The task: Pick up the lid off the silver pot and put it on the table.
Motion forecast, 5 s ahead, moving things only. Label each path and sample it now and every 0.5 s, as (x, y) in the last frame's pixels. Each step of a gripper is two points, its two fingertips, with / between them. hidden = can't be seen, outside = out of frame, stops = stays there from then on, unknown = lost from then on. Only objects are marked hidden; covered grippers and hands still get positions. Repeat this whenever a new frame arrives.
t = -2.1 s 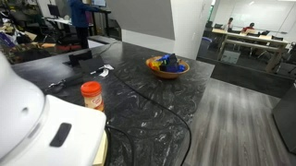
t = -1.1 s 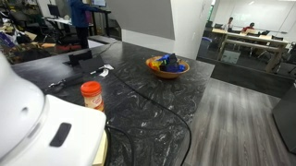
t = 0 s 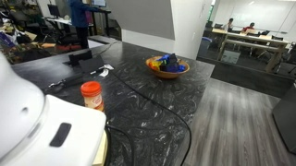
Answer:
gripper: outside/(76, 150) outside/(76, 150) outside/(67, 151) (76, 162)/(51, 139) (76, 160)/(51, 138) (76, 160)/(51, 137) (76, 160)/(51, 137) (73, 152)/(47, 133) (54, 126)/(23, 120) (53, 126)/(22, 119) (42, 120)/(9, 119)

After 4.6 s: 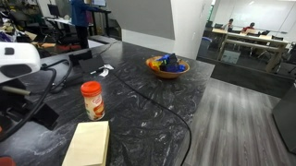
gripper: (53, 126)/(22, 119) (35, 120)/(0, 120) (17, 120)/outside (17, 119)/outside (14, 120)/outside outside outside outside outside outside outside

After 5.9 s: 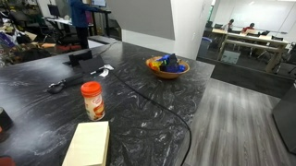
silver pot lid: hidden hidden hidden hidden hidden hidden hidden hidden (4, 108) (26, 109) (33, 117)
gripper: outside outside outside outside outside outside outside outside outside (27, 105)/(26, 105) (34, 113)/(33, 113)

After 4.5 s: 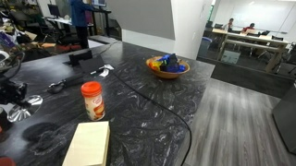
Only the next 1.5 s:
silver pot lid: (25, 108) (33, 116) (35, 121) (36, 122)
gripper: (25, 104)/(25, 105) (34, 113)/(33, 113) (38, 113)/(31, 115) (41, 112)/(27, 116)

